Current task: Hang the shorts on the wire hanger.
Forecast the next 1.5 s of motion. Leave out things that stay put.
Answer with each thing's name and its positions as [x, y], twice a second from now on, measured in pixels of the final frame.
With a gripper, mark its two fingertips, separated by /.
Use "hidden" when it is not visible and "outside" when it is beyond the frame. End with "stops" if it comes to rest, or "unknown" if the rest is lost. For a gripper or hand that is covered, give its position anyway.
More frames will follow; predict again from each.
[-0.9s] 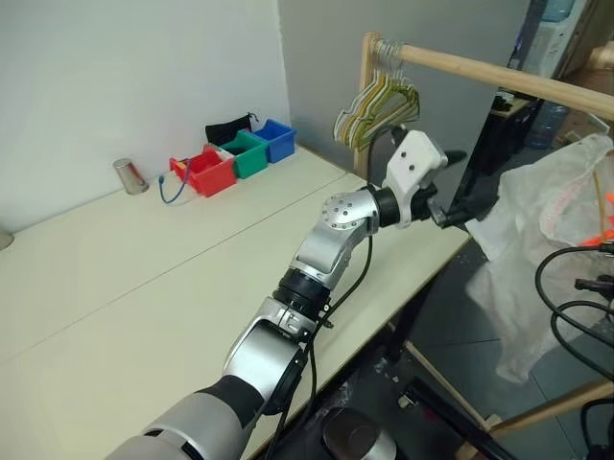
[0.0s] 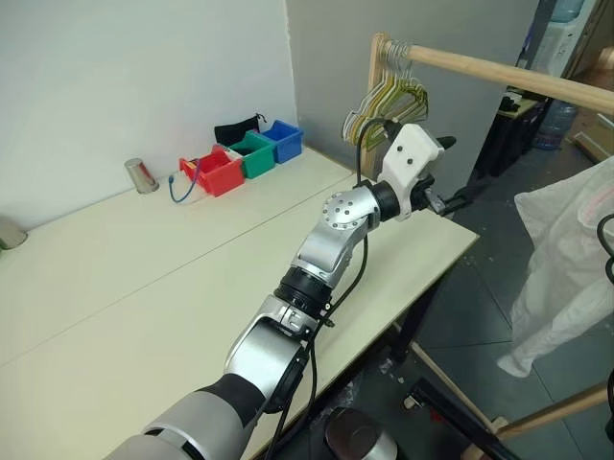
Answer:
white shorts: [574, 257] [574, 266] [567, 282] [595, 301]
left gripper: [456, 140]/[488, 182] [459, 139]/[490, 181] [439, 149]/[471, 189] [310, 176]/[347, 195]

